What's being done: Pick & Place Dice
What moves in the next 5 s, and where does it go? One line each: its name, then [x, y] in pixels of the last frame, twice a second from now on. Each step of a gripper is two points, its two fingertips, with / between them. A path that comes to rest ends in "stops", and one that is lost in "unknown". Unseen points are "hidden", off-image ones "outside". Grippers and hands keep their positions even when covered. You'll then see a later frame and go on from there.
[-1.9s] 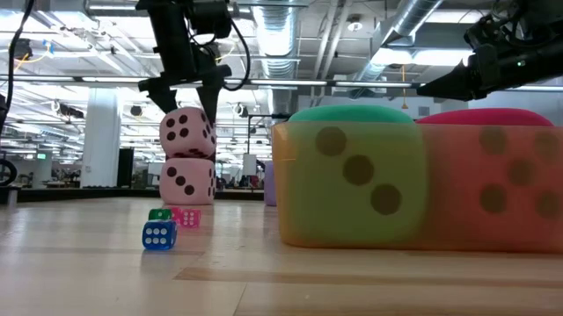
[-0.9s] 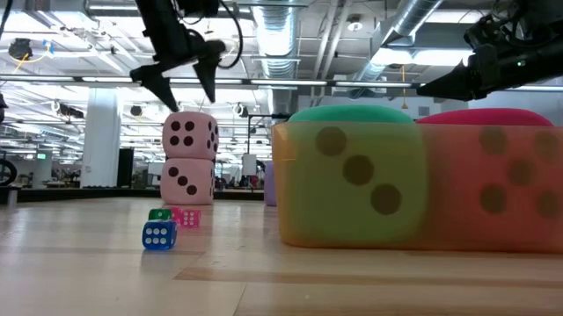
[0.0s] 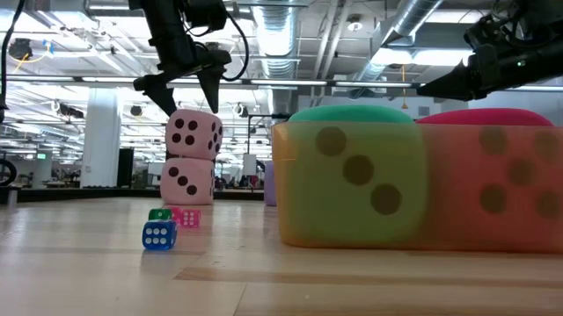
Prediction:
robot's left gripper: [179, 123]/[214, 113] [181, 122]/[216, 112] [182, 122]/[217, 111] [175, 121]/[208, 116] [172, 97]/[205, 88] [196, 91]/[229, 75] [216, 77]/[247, 54] [239, 82]/[273, 57] [216, 85]/[250, 72] [188, 96]/[224, 90] [178, 110]/[215, 107]

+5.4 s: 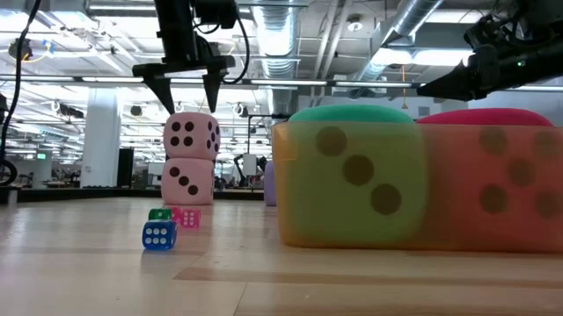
large pink foam die: [192, 136] [192, 136] [190, 135] [190, 136] [194, 136] [201, 135] [205, 135] [207, 134] [207, 134] [207, 134] [228, 111]
robot's left gripper: [173, 114]/[211, 112] [177, 117]/[214, 114] [173, 123]/[210, 122] [169, 142]/[207, 140] [174, 145]/[212, 141] [183, 140]/[220, 134] [188, 140]/[225, 132] [188, 140]/[225, 132] [188, 140]/[225, 132] [188, 139]/[224, 132] [207, 132]/[238, 122]

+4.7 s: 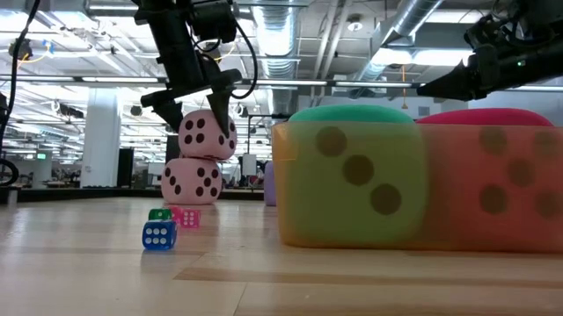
large pink foam die: [207, 134] [242, 96] [275, 58] [331, 64] [374, 68] [383, 98] [383, 117] [377, 126] hidden hidden hidden
robot's left gripper: [189, 139]/[224, 132] [222, 115]/[250, 99] [263, 73]/[285, 44] [317, 86]/[338, 47] [357, 91]/[381, 51] [364, 133]/[392, 108] [365, 131]/[391, 106] [365, 131]/[389, 108] [363, 132]/[387, 108] [333, 100]/[349, 72] [254, 69]/[273, 50]
robot's right gripper: [416, 92]/[416, 92] [416, 92]/[416, 92] [415, 87]/[415, 87] [414, 78]/[414, 78] [414, 66]/[414, 66] [413, 62]/[413, 62] [394, 69]/[394, 69] [375, 76]/[375, 76] [380, 71]/[380, 71] [388, 63]/[388, 63] [386, 59]/[386, 59]

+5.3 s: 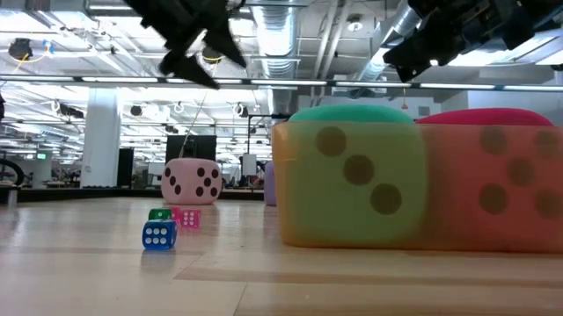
robot's left gripper: [220, 87]/[244, 66] [203, 105]/[231, 91] [190, 132]/[219, 124] [189, 151]/[216, 147] [191, 152]/[216, 149] [189, 165]/[214, 164] [188, 173]/[212, 174] [185, 176]/[208, 176] [177, 181]/[197, 182] stops

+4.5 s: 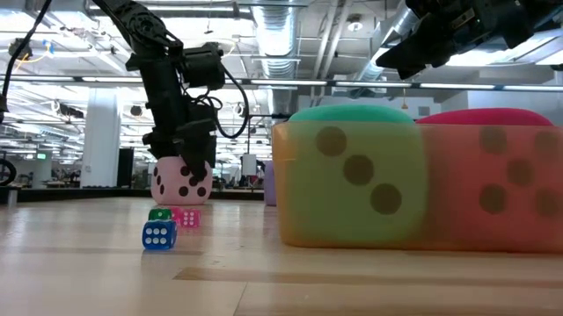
large pink foam die: [181, 180] [181, 180] [191, 178] [220, 147] [272, 66] [304, 84] [319, 107] [307, 118] [309, 114] [328, 81] [340, 97]
robot's left gripper: [177, 180]/[198, 182] [179, 180]/[199, 181] [184, 177]/[204, 179] [214, 158]/[231, 153] [272, 57]/[283, 24] [304, 93]/[321, 67] [318, 114]/[334, 86] [307, 128]/[322, 106] [312, 124]/[327, 97] [325, 99]/[342, 66] [343, 109]/[366, 81]
robot's right gripper: [377, 62]/[377, 62] [377, 62]/[377, 62] [377, 62]/[377, 62] [377, 62]/[377, 62] [377, 63]/[377, 63] [376, 61]/[376, 61] [366, 52]/[366, 52] [333, 63]/[333, 63] [334, 67]/[334, 67] [334, 66]/[334, 66] [339, 61]/[339, 61]

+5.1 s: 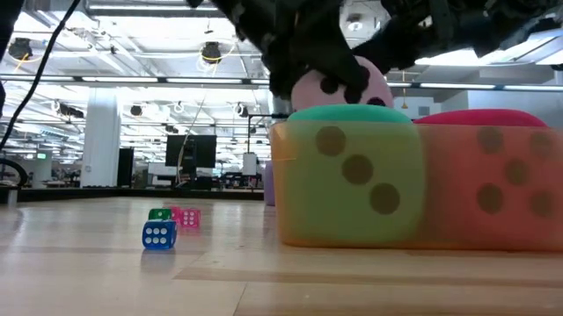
large pink foam die: [342, 103] [327, 93] [326, 106] [322, 128] [322, 128] [322, 131] [323, 131] [323, 132] [323, 135] [324, 139] [325, 143]
robot's left gripper: [340, 114]/[362, 91] [328, 102]/[344, 82] [328, 115]/[344, 96] [326, 135]/[341, 120] [326, 135]/[340, 121] [324, 137]/[340, 122] [327, 137]/[343, 120] [326, 138]/[340, 120] stops
robot's right gripper: [343, 60]/[343, 60] [349, 62]/[349, 62] [349, 62]/[349, 62] [356, 49]/[356, 49] [335, 64]/[335, 64] [331, 73]/[331, 73] [323, 71]/[323, 71] [316, 91]/[316, 91] [309, 96]/[309, 96] [311, 101]/[311, 101] [317, 112]/[317, 112]

